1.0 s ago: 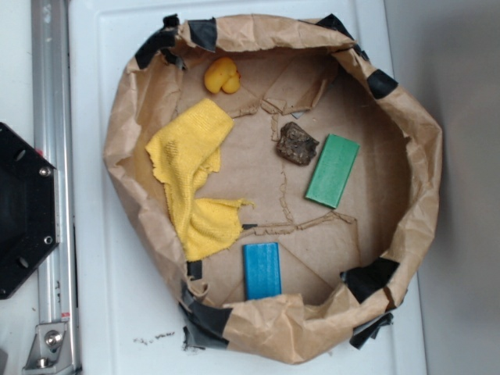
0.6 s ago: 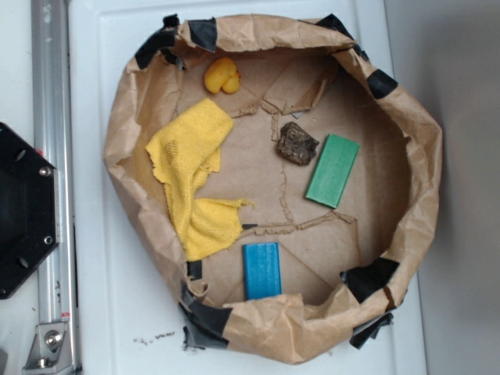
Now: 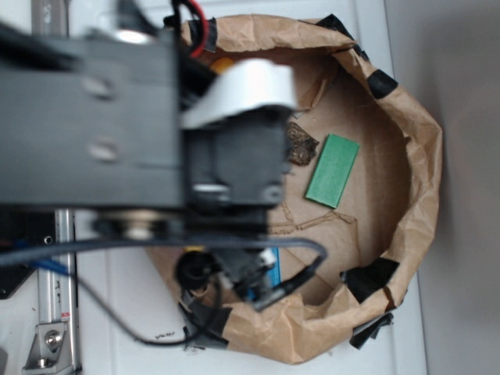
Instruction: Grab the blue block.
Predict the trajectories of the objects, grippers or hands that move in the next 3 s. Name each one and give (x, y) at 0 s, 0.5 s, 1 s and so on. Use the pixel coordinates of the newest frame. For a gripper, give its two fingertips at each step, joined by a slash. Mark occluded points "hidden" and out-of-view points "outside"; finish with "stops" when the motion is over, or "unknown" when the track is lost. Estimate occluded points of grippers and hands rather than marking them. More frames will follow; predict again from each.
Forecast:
blue block: (262, 276) (262, 276) (262, 276) (260, 276) (247, 275) (250, 254) (277, 187)
robot gripper: (184, 176)/(254, 246) (199, 179)/(262, 240) (225, 191)/(285, 244) (239, 227)/(304, 257) (220, 262)/(267, 284) (232, 242)/(269, 262) (260, 172)/(292, 200)

